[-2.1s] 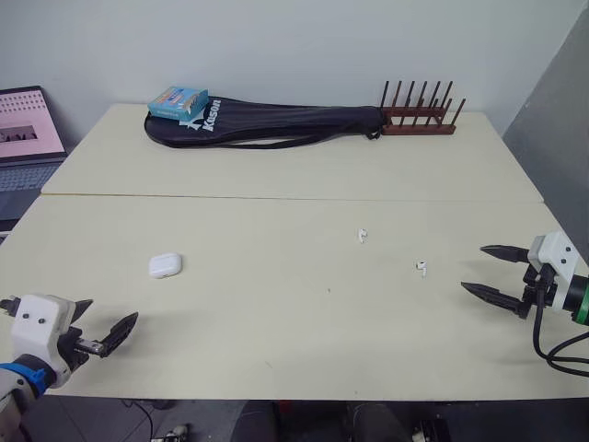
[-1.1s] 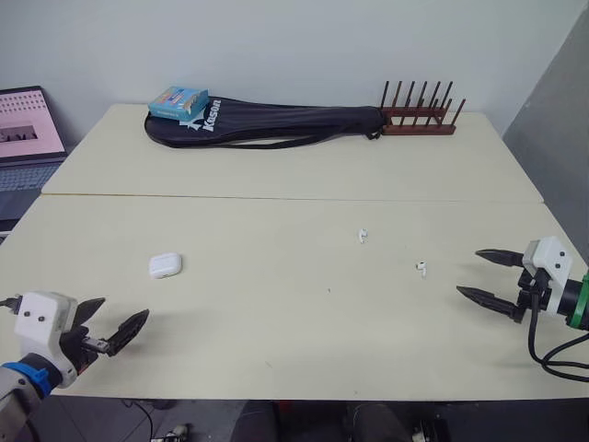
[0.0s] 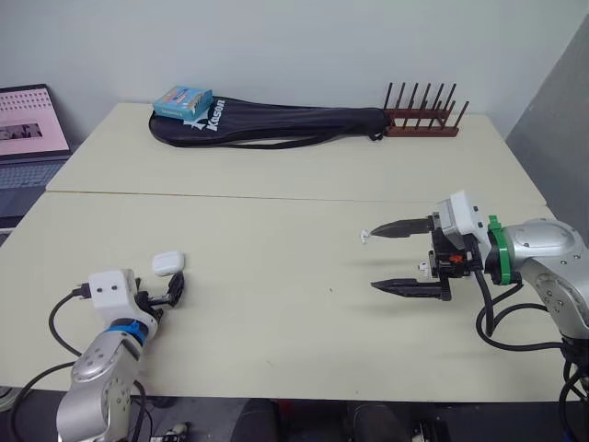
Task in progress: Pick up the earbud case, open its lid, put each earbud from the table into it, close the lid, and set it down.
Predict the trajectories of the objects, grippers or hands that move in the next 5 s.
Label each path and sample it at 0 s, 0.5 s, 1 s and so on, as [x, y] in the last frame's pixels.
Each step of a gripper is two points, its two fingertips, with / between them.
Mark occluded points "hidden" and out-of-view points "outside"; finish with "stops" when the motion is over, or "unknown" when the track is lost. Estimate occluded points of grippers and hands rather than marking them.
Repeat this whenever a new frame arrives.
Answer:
white earbud case: [168, 263] [169, 259] [172, 257] [176, 256] [204, 262] [330, 286] [346, 285] [350, 284] [351, 285] [363, 280] [370, 282]
left gripper: [140, 278]/[180, 272] [147, 263]/[187, 258] [155, 259]/[197, 254] [158, 251]/[195, 247] [190, 258]/[217, 261] [325, 270]/[342, 301] [343, 264]/[354, 304] [348, 263]/[356, 306] [349, 265]/[360, 307] [332, 266]/[345, 313] [343, 264]/[354, 307]
right gripper: [369, 233]/[370, 285] [362, 234]/[365, 286] [362, 235]/[366, 288] [361, 232]/[366, 285] [367, 237]/[368, 288] [387, 265]/[379, 300] [359, 279]/[349, 302] [352, 285]/[342, 305] [352, 287]/[342, 302] [366, 277]/[358, 296] [373, 274]/[368, 295]

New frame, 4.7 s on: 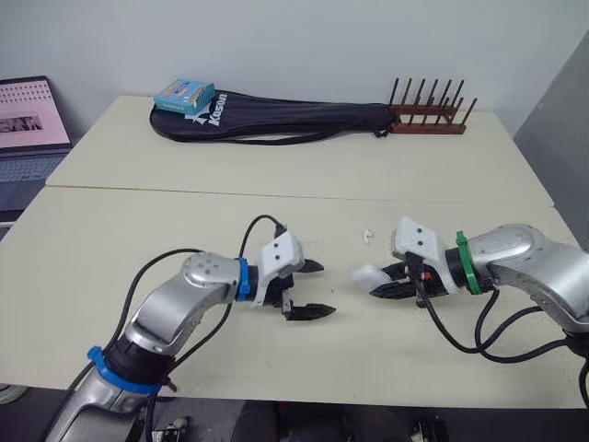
white earbud case: [372, 279] [368, 284] [363, 285] [354, 276] [348, 265] [346, 266] [347, 273] [316, 256] [280, 236] stops
left gripper: [324, 268]/[336, 309] [356, 262]/[366, 306] [360, 274]/[364, 296] [351, 268]/[356, 284] [345, 262]/[351, 274] [342, 263]/[349, 276] [342, 271]/[349, 285] [312, 258]/[321, 268] [277, 241]/[289, 247] stops
right gripper: [375, 273]/[369, 294] [371, 274]/[367, 296] [367, 277]/[363, 298] [372, 261]/[374, 302] [361, 237]/[363, 287] [350, 227]/[350, 276] [355, 222]/[354, 271] [421, 226]/[405, 268] [492, 250]/[460, 283] [498, 274]/[467, 306] [450, 257]/[420, 283]

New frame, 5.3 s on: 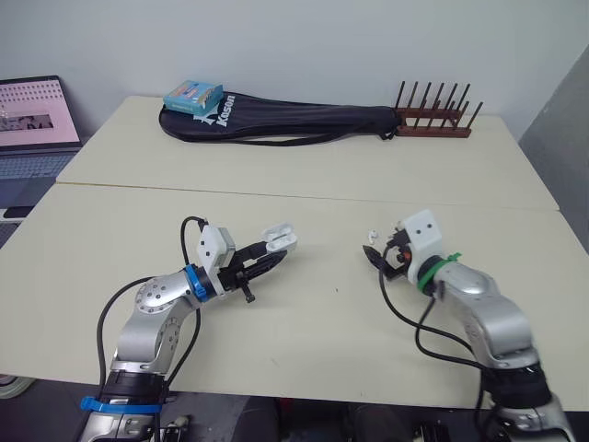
white earbud case: [280, 239] [283, 240] [283, 247] [285, 257] [285, 263] [284, 268] [286, 271] [289, 273] [291, 273] [297, 266] [316, 245]
white earbud: [373, 237] [366, 237] [368, 259] [419, 311] [454, 338] [454, 341] [455, 342] [455, 342] [453, 339] [415, 295] [318, 221]
left gripper: [276, 244]/[287, 250] [278, 245]/[290, 252] [280, 252]/[291, 259] [281, 263]/[292, 271] [280, 269]/[292, 276] [279, 273]/[291, 281] [281, 277]/[293, 285] [285, 279]/[296, 286] [286, 278]/[297, 286] [292, 271]/[304, 280] [311, 250]/[325, 257]
right gripper: [397, 228]/[363, 245] [373, 227]/[353, 234] [367, 253]/[360, 261] [410, 305]/[411, 317] [437, 329]/[445, 347] [443, 315]/[451, 336] [449, 311]/[453, 336] [450, 318]/[451, 350] [446, 328]/[446, 345] [409, 287]/[408, 301] [317, 213]/[309, 224]

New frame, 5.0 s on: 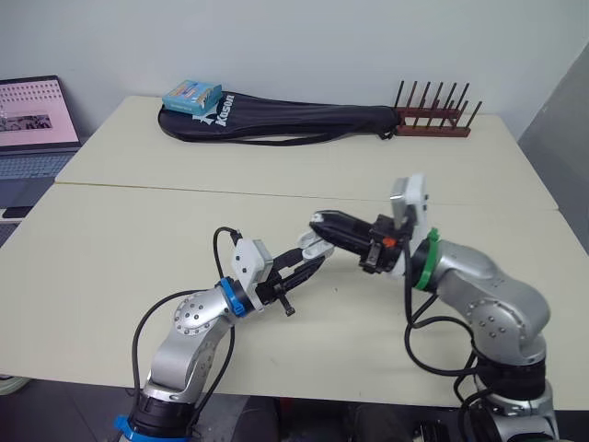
white earbud case: [316, 245] [315, 236] [313, 236] [312, 236] [311, 237] [309, 235] [297, 228] [291, 226] [290, 228] stops
white earbud: [318, 221] [308, 228] [309, 234] [307, 235] [306, 236] [306, 241] [294, 236] [288, 233] [287, 235] stops
left gripper: [311, 250]/[325, 257] [310, 242]/[323, 251] [308, 242]/[320, 252] [307, 243]/[319, 253] [306, 243]/[318, 253] [305, 241]/[315, 251] [294, 235]/[306, 241] [287, 232]/[300, 238] [286, 234]/[298, 240] stops
right gripper: [317, 213]/[309, 224] [307, 221]/[298, 230] [311, 227]/[301, 235] [309, 227]/[299, 236] [307, 228]/[297, 238] [326, 227]/[303, 248] [457, 265]/[439, 292] [532, 285]/[503, 317] [508, 274]/[475, 300] [455, 261]/[420, 275] [435, 267]/[420, 272]

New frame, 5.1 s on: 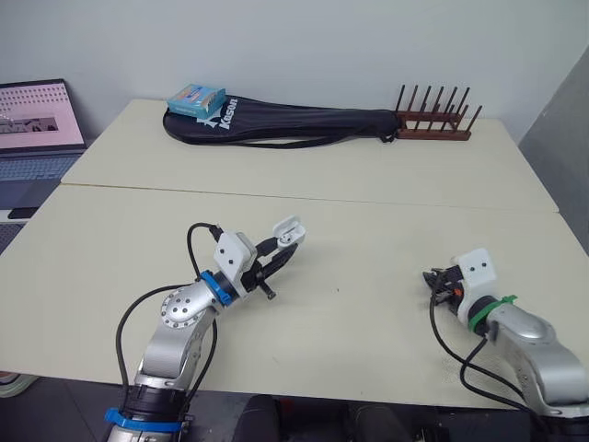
white earbud case: [290, 232] [291, 244] [287, 251] [289, 250] [293, 251] [293, 252] [293, 249] [292, 238] [294, 233] [299, 233] [301, 236]
white earbud: [287, 239] [288, 250] [284, 258] [286, 256] [290, 258] [290, 258] [290, 256] [289, 245] [291, 239] [296, 239] [298, 242]
white earbud: [433, 275] [454, 325] [466, 329] [470, 334] [470, 334] [469, 333] [445, 314] [371, 257] [324, 229] [304, 223] [308, 230]
left gripper: [285, 238]/[298, 244] [286, 250]/[299, 255] [283, 257]/[296, 262] [285, 255]/[298, 261] [289, 257]/[302, 262] [289, 257]/[302, 263] [289, 255]/[302, 260] [287, 244]/[301, 249] [290, 239]/[303, 244] [295, 239]/[309, 245] [297, 240]/[311, 247]
right gripper: [433, 269]/[422, 273] [440, 321]/[443, 333] [449, 322]/[456, 337] [449, 313]/[466, 349] [460, 313]/[462, 347] [459, 321]/[460, 341] [437, 307]/[437, 319] [365, 250]/[362, 262] [319, 220]/[315, 231] [301, 213]/[294, 223] [307, 221]/[301, 231]

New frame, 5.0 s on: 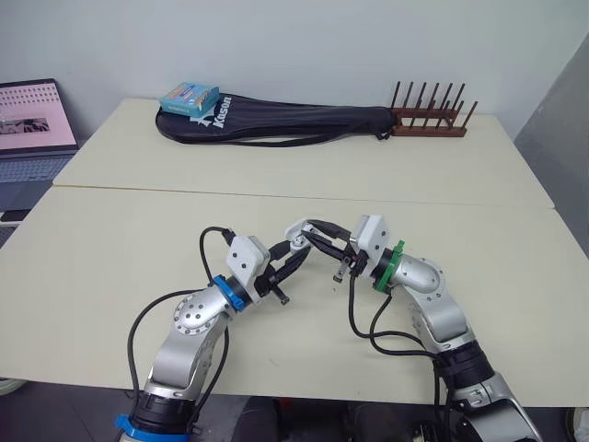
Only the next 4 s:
white earbud case: [301, 236] [302, 236] [328, 261] [354, 287] [355, 285] [357, 287] [353, 290] [342, 283] [331, 276]
white earbud: [298, 242] [300, 242] [324, 266] [347, 289] [348, 288] [349, 286] hidden hidden hidden
white earbud: [308, 230] [311, 235] [337, 263] [363, 290] [364, 289] [365, 286] hidden hidden hidden
left gripper: [297, 240]/[311, 247] [298, 241]/[312, 248] [323, 264]/[334, 276] [348, 287]/[356, 304] [349, 286]/[357, 302] [350, 286]/[359, 302] [344, 285]/[353, 303] [324, 280]/[336, 302] [304, 275]/[318, 300]
right gripper: [307, 221]/[301, 231] [321, 216]/[309, 237] [345, 235]/[338, 248] [364, 262]/[363, 265] [359, 271]/[358, 274] [357, 262]/[356, 266] [359, 273]/[358, 279] [372, 271]/[370, 284] [384, 269]/[382, 289]

